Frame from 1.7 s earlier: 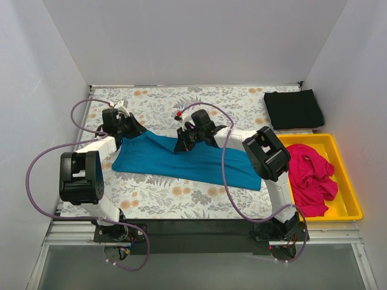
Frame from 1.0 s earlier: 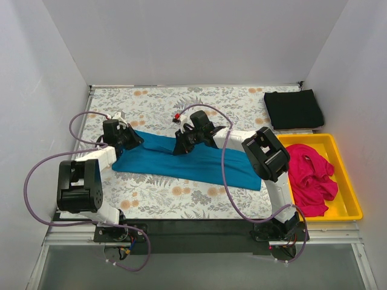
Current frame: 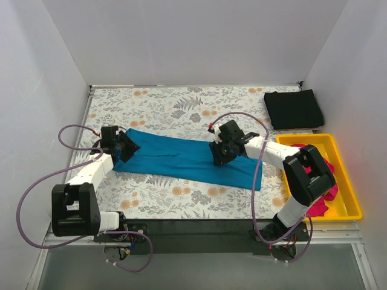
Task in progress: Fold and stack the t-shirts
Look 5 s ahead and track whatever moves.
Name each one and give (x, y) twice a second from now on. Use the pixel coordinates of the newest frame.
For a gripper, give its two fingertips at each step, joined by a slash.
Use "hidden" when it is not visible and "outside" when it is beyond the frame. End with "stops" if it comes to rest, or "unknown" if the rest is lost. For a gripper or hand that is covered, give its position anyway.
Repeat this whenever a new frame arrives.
teal t-shirt: (187, 161) (191, 156) (188, 154) (188, 154) (189, 154) (189, 154) (191, 150) (192, 146) stops
robot's left gripper: (133, 154)/(139, 147) (138, 145)/(142, 139) (151, 113)/(157, 108) (164, 107)/(176, 101) (157, 103)/(169, 98) (177, 120)/(183, 118) (183, 120)/(189, 118) (184, 117)/(200, 114) (164, 140)/(184, 136) (163, 187)/(180, 183) (168, 195)/(184, 193)
robot's right gripper: (214, 164)/(221, 161) (219, 173)/(227, 169) (188, 186)/(195, 180) (183, 184)/(190, 178) (207, 170)/(217, 163) (219, 180)/(230, 175) (217, 179)/(227, 174) (216, 175)/(227, 171) (221, 186)/(231, 183) (218, 194)/(224, 192) (221, 194)/(221, 194)

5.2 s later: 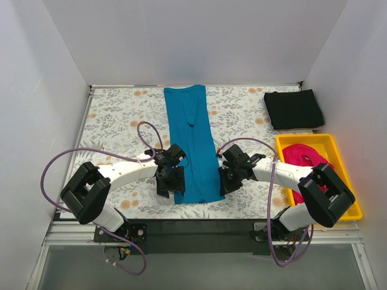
teal t-shirt: (192, 146) (192, 146) (192, 145) (190, 128) (189, 123) (189, 123) (189, 123) (189, 123) (190, 124) (189, 130) (186, 139)
robot's left gripper: (169, 197)/(183, 195) (172, 202)/(179, 201) (175, 197)/(176, 197) (171, 150)/(173, 150) (167, 134)/(169, 134) (168, 133)/(169, 133) (163, 134)/(173, 131) (183, 141)/(187, 140) (185, 154)/(188, 153) (186, 159)/(189, 159) (177, 173)/(183, 172)
robot's right gripper: (221, 194)/(221, 194) (221, 194)/(221, 194) (220, 188)/(220, 188) (210, 144)/(210, 144) (212, 135)/(212, 135) (211, 131)/(211, 131) (209, 132)/(214, 131) (199, 131)/(200, 131) (196, 141)/(196, 141) (195, 134)/(195, 134) (194, 126)/(195, 125)

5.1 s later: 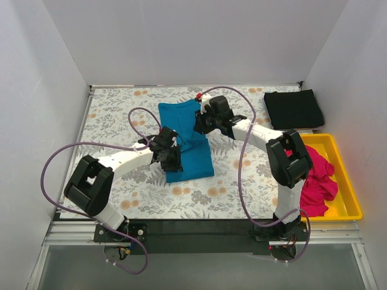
robot's left gripper: (177, 171)/(182, 170) (174, 166)/(179, 165) (170, 169)/(176, 168) (168, 169)/(173, 167) (172, 142)/(174, 141) (169, 141)/(171, 139) (167, 135)/(171, 133) (171, 173)/(173, 171) (163, 172)/(167, 170) (161, 178)/(174, 175) (165, 182)/(176, 180)
robot's right gripper: (194, 129)/(196, 128) (185, 154)/(186, 153) (178, 149)/(179, 148) (188, 125)/(189, 125) (188, 134)/(189, 134) (194, 139)/(195, 139) (194, 141)/(194, 141) (197, 172)/(197, 172) (205, 173)/(206, 172) (213, 169)/(221, 167) (217, 174)/(226, 172)

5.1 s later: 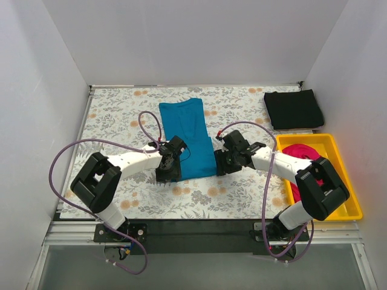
teal t-shirt: (187, 140) (187, 140) (187, 140) (186, 143) (186, 149) (197, 174) (194, 163) (195, 157) (193, 154) stops
robot's left gripper: (165, 182)/(176, 180) (170, 181)/(174, 181) (172, 181)/(173, 181) (172, 182)/(174, 182) (171, 191)/(172, 191) (177, 211)/(179, 211) (172, 184)/(174, 184) (173, 169)/(175, 168) (169, 157)/(171, 156) (167, 148)/(169, 148) (167, 151)/(168, 150)
robot's right gripper: (217, 174)/(226, 172) (213, 172)/(222, 169) (209, 174)/(218, 172) (211, 174)/(218, 172) (213, 181)/(213, 181) (231, 204)/(231, 204) (223, 169)/(223, 169) (217, 148)/(217, 148) (212, 137)/(212, 137) (208, 133)/(208, 133) (205, 131)/(205, 131)

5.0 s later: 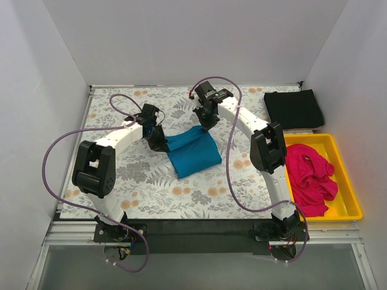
robot's left gripper: (167, 151)/(169, 150) (164, 149)/(167, 148) (161, 146)/(170, 143) (173, 145)/(176, 144) (174, 135)/(178, 133) (176, 133)/(182, 130) (182, 164)/(183, 164) (175, 163)/(176, 163) (171, 162)/(173, 160) (170, 138)/(172, 137) (169, 138)/(172, 135)
robot's right gripper: (206, 131)/(206, 131) (204, 133)/(206, 132) (205, 133)/(210, 130) (194, 136)/(197, 135) (198, 127)/(200, 128) (199, 124)/(201, 125) (191, 157)/(192, 158) (197, 154)/(198, 154) (205, 158)/(206, 159) (196, 124)/(198, 125) (200, 127)/(202, 128)

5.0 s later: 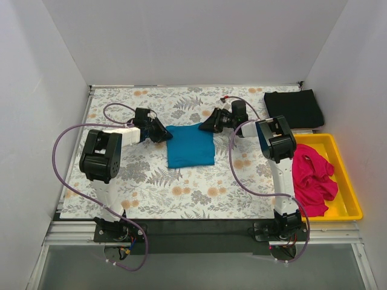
teal t-shirt: (190, 146) (190, 146) (189, 146) (189, 146) (189, 146) (190, 147) (194, 145) (200, 142) (215, 134) (250, 113) (267, 104)
robot's left gripper: (169, 138)/(172, 136) (177, 135)/(185, 133) (204, 155)/(213, 160) (207, 159)/(211, 162) (209, 162)/(210, 163) (207, 161)/(208, 162) (209, 161)/(210, 162) (211, 161)/(214, 163) (165, 129)/(182, 128) (134, 145)/(153, 138) (136, 148)/(154, 141)
robot's right gripper: (200, 127)/(201, 128) (210, 135)/(213, 136) (231, 145)/(243, 145) (235, 155)/(250, 156) (226, 155)/(240, 159) (211, 148)/(220, 154) (197, 146)/(204, 151) (203, 151)/(203, 151) (230, 132)/(230, 132) (262, 104)/(262, 104) (275, 96)/(275, 96)

